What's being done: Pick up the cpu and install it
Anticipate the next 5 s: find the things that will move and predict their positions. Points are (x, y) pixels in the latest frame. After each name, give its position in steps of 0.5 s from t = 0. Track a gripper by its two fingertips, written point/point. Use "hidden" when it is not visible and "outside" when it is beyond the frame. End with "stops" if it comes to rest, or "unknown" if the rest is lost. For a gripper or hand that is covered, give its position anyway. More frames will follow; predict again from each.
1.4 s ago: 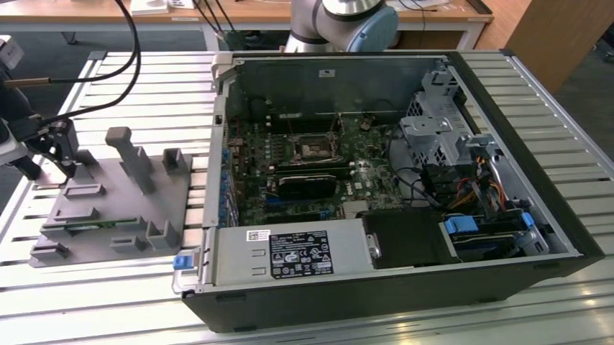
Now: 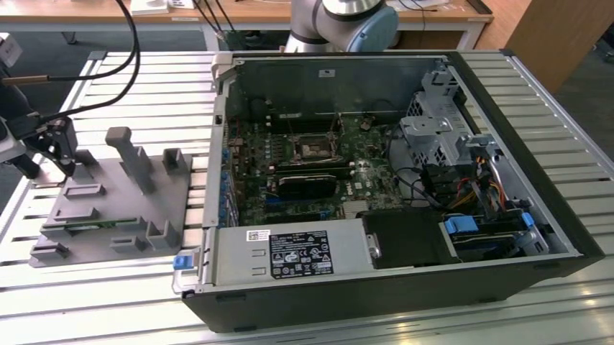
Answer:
silver square CPU: (49, 178) (49, 178) (49, 177) (48, 176) (47, 175) (47, 174) (46, 173) (44, 171) (41, 168) (38, 165) (35, 162)
gripper: (72, 185)/(41, 188) (72, 185)/(41, 187) (72, 184)/(40, 187) (71, 184)/(40, 186) (71, 183)/(39, 186) (70, 182)/(38, 185) (69, 181)/(37, 184) (67, 180)/(35, 182) (64, 176)/(32, 179) (62, 173)/(29, 176) (60, 171)/(27, 174)

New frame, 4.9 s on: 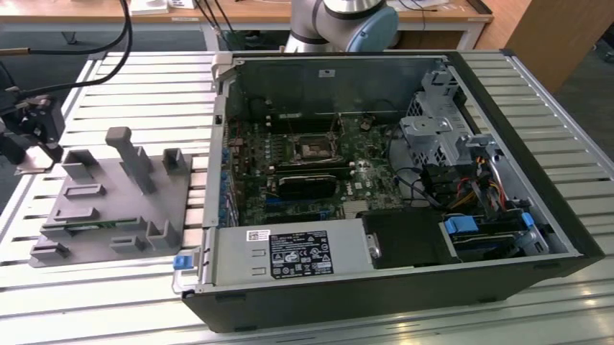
silver square CPU: (35, 162) (34, 160) (32, 159) (31, 158) (30, 156) (29, 155) (28, 154) (26, 152) (24, 150) (22, 147) (19, 144)
gripper: (60, 172)/(27, 174) (59, 170)/(26, 173) (58, 169)/(24, 171) (57, 168)/(23, 170) (56, 167)/(22, 169) (55, 165)/(21, 168) (54, 164)/(20, 167) (53, 163)/(19, 165) (51, 161)/(17, 163) (49, 158)/(15, 161) (47, 155)/(12, 158)

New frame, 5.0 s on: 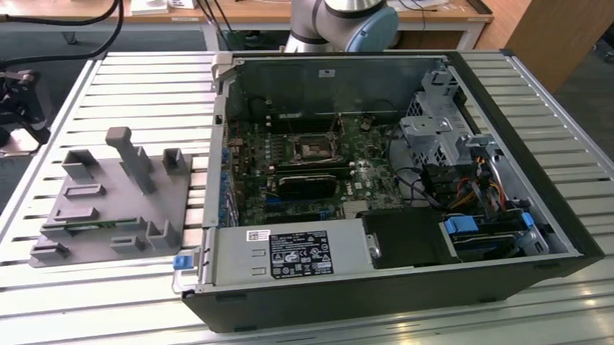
silver square CPU: (19, 144) (13, 135) (8, 125) (3, 113) (0, 103) (0, 97) (0, 92) (0, 88) (0, 88) (1, 88) (7, 88)
gripper: (47, 155)/(12, 158) (42, 149)/(7, 151) (36, 139)/outside (27, 127)/outside (20, 117)/outside (12, 107)/outside (10, 104)/outside (16, 104)/outside (23, 103)/outside (31, 103)/outside (36, 103)/outside

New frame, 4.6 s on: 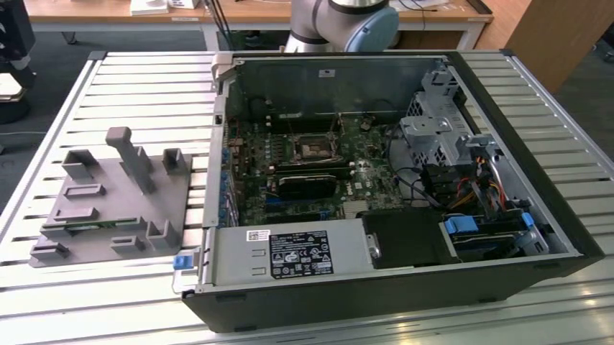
silver square CPU: (3, 88) (8, 88) (14, 88) (20, 88) (15, 81) (21, 78) (35, 78) (46, 78) (54, 78) (60, 78) (66, 78)
gripper: (32, 103)/outside (37, 103)/outside (42, 102)/(2, 105) (49, 102)/(9, 104) (47, 97)/(6, 99) (49, 93)/(8, 95) (66, 92)/(25, 94) (75, 92)/(35, 94) (82, 92)/(42, 94) (89, 92)/(49, 93) (95, 92)/(56, 93)

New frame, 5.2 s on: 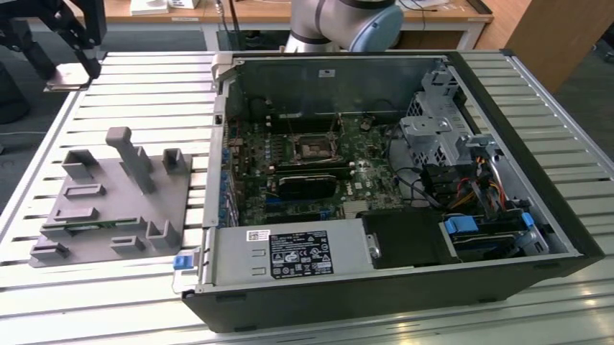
silver square CPU: (69, 78) (76, 77) (83, 77) (90, 77) (95, 77) (101, 77) (106, 77) (111, 77) (116, 77) (120, 77) (125, 78)
gripper: (98, 92)/(59, 93) (106, 91)/(66, 93) (112, 91)/(73, 93) (117, 91)/(79, 93) (122, 91)/(84, 93) (127, 91)/(89, 93) (132, 91)/(94, 93) (137, 91)/(99, 93) (141, 91)/(104, 93) (146, 91)/(108, 93) (150, 91)/(113, 93)

